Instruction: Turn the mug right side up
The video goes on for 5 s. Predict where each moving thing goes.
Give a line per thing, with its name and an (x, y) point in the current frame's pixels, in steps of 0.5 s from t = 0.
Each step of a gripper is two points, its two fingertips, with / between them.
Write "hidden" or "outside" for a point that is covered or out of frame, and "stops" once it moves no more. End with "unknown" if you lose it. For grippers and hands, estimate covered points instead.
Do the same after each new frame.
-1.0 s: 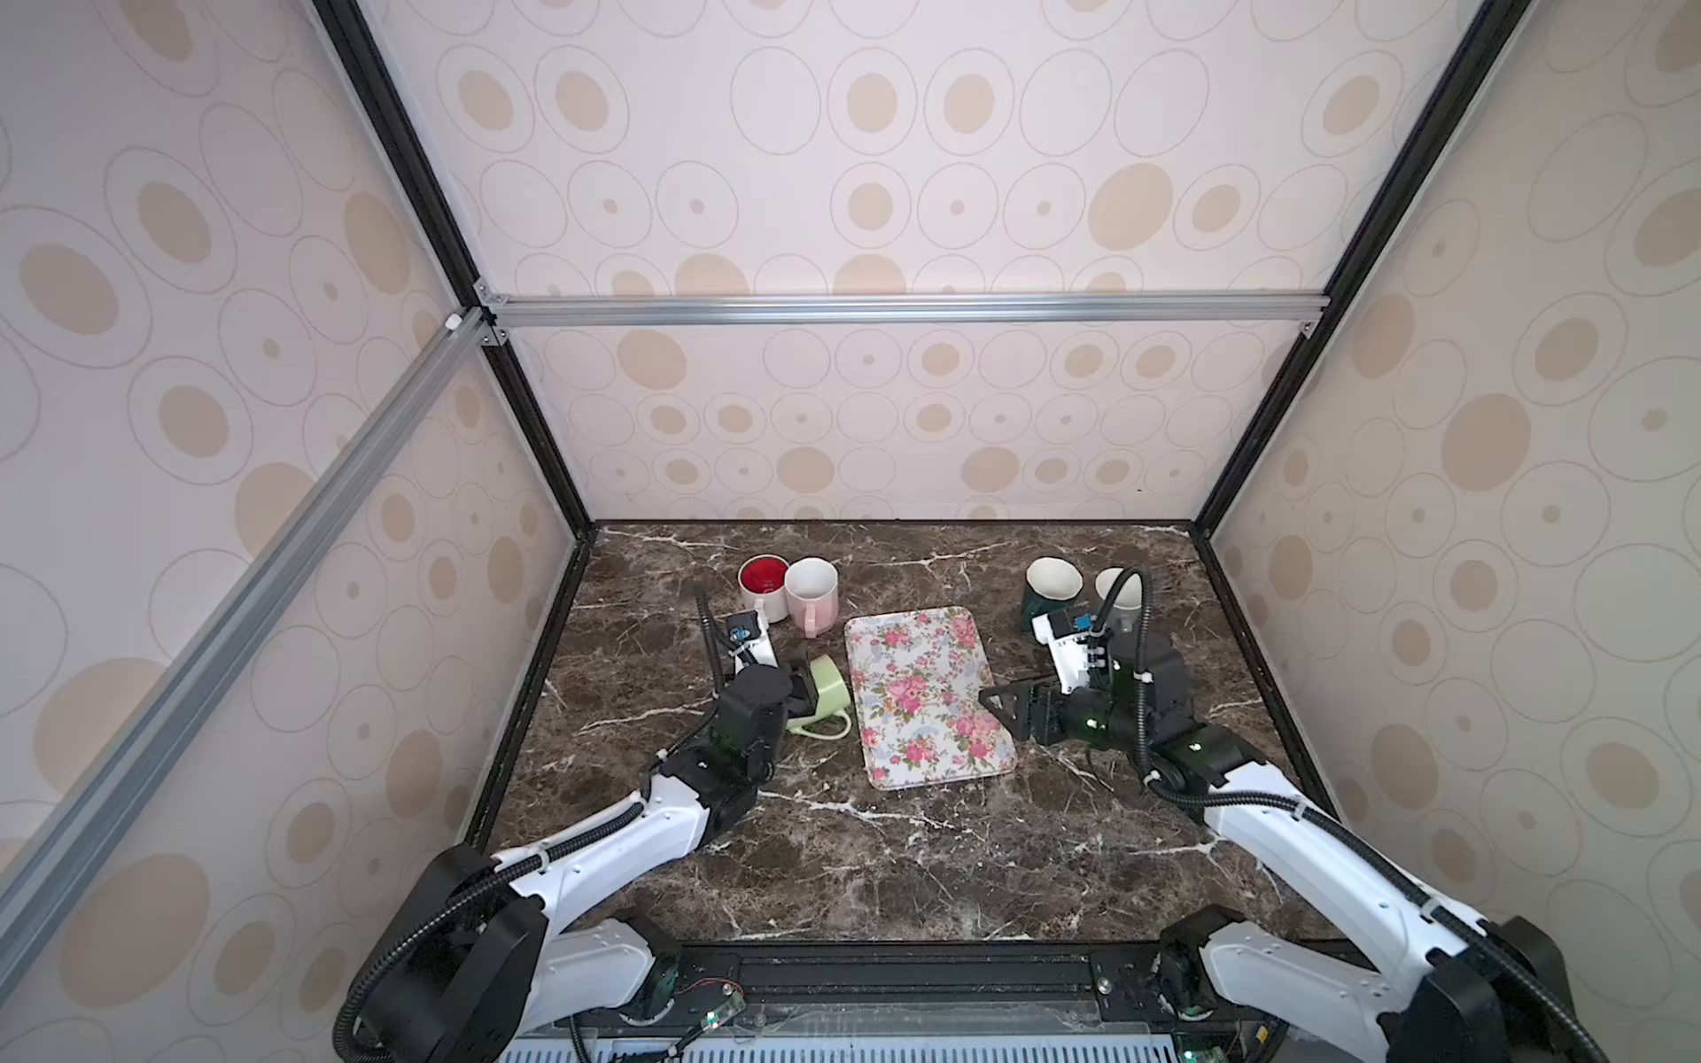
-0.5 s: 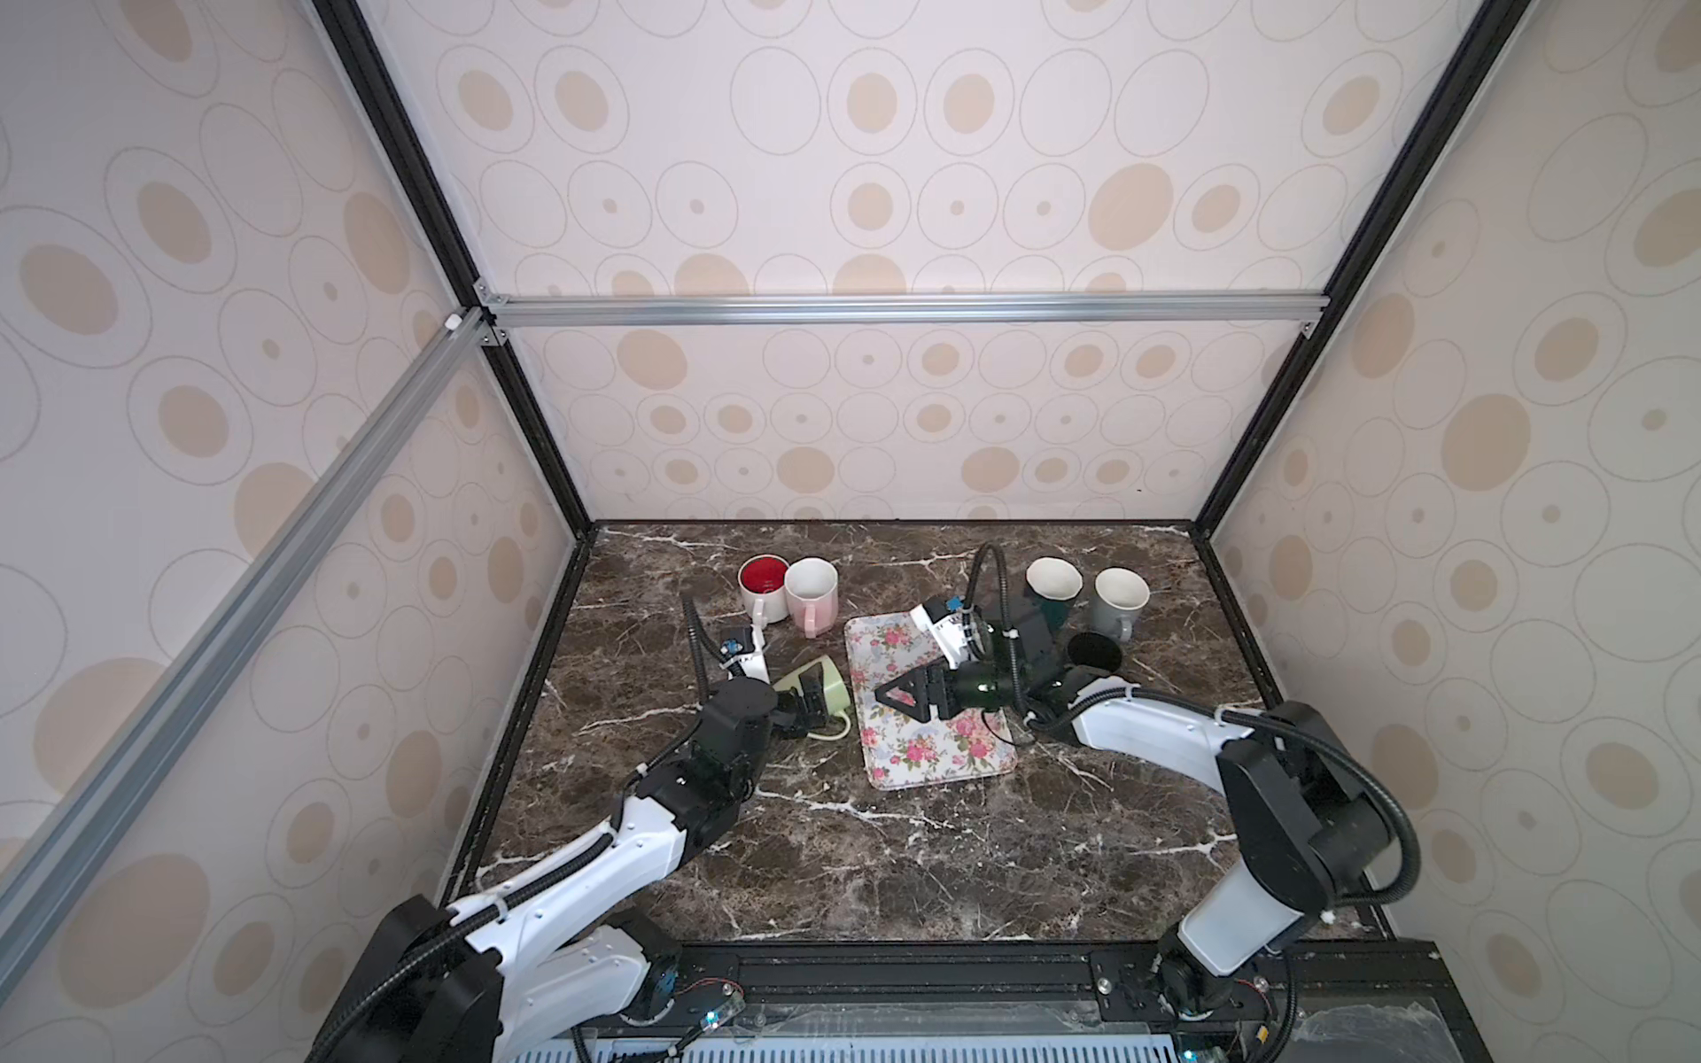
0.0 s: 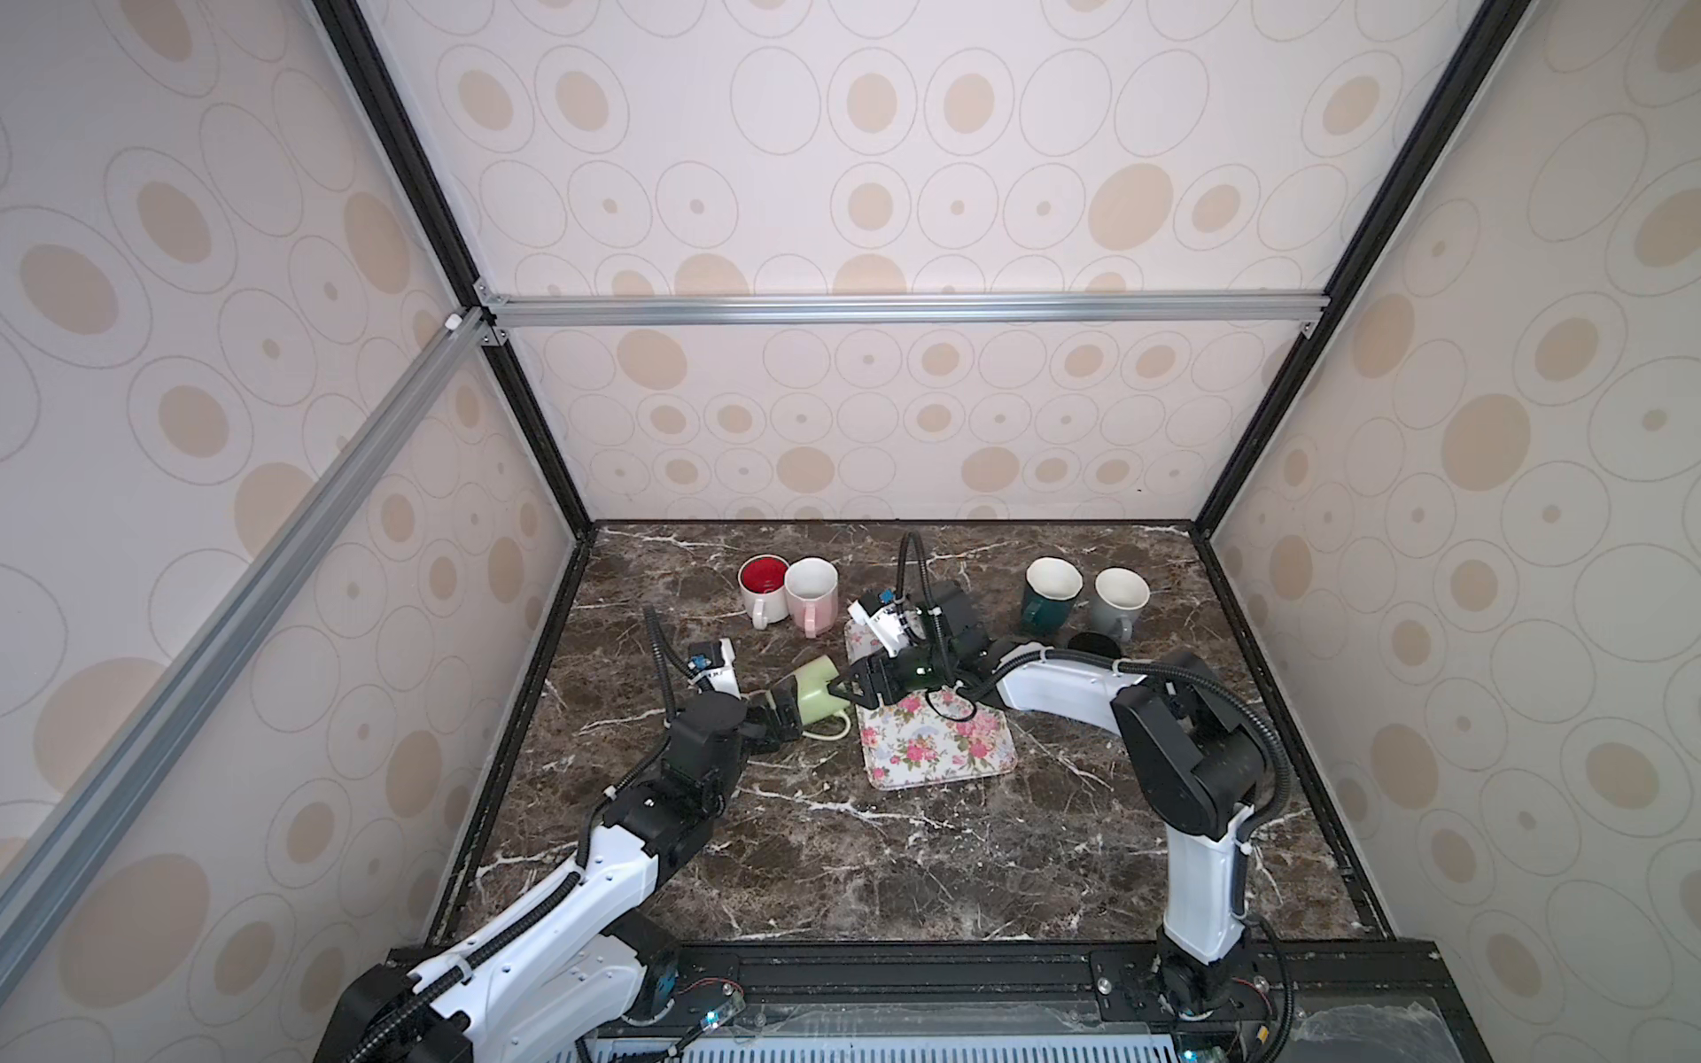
light green mug: (813, 694) (811, 694) (808, 689) (797, 675) (788, 663) (802, 662) (831, 673) stops
right gripper: (827, 686)/(848, 702) (824, 690)/(843, 705) (816, 690)/(835, 704) (807, 680)/(826, 695) (794, 667)/(813, 686) (797, 655)/(816, 679) (815, 660)/(836, 684) (811, 665)/(833, 689) (815, 670)/(839, 691) stops

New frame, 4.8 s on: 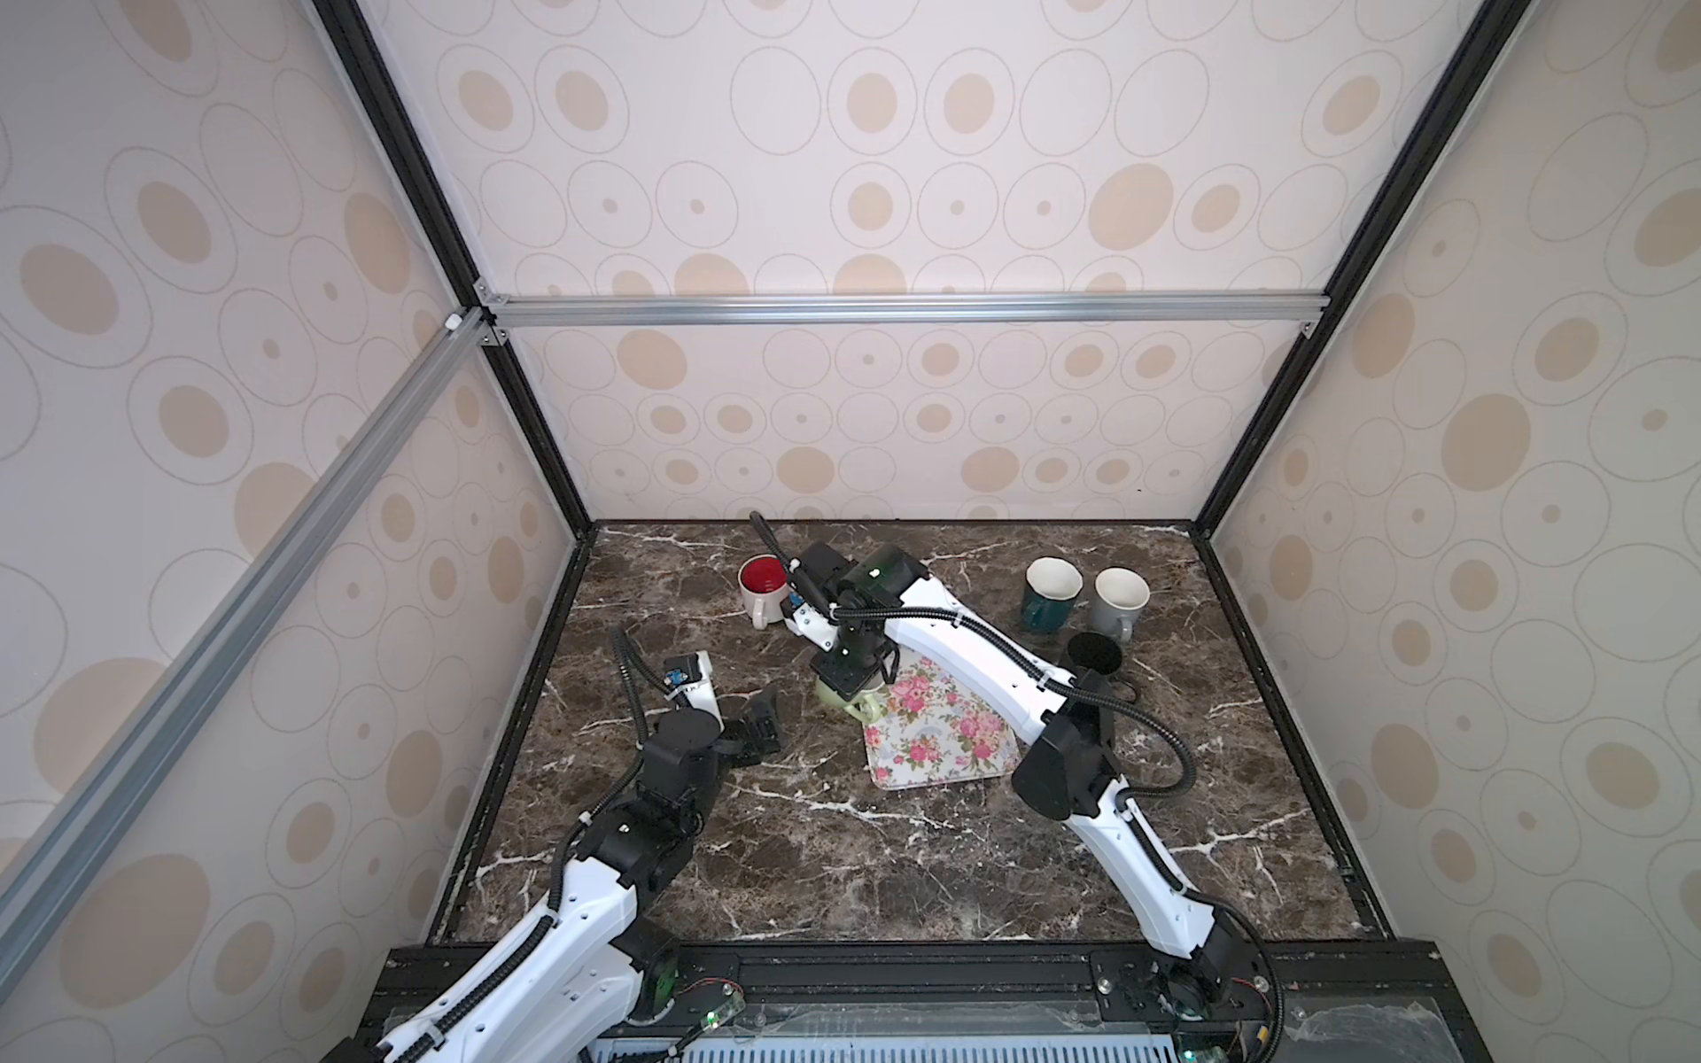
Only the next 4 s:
left gripper: (776, 731)/(760, 699) (776, 731)/(760, 699) (775, 730)/(759, 698) (759, 710)/(743, 682) (744, 691)/(728, 666) (714, 679)/(698, 648) (712, 691)/(696, 664) stops
right gripper: (824, 675)/(848, 696) (816, 675)/(840, 696) (813, 674)/(837, 695) (888, 657)/(912, 678) (963, 640)/(987, 661) (1092, 661)/(1107, 673) (1113, 669)/(1127, 682) (1114, 686)/(1125, 701) (1107, 679)/(1115, 697)

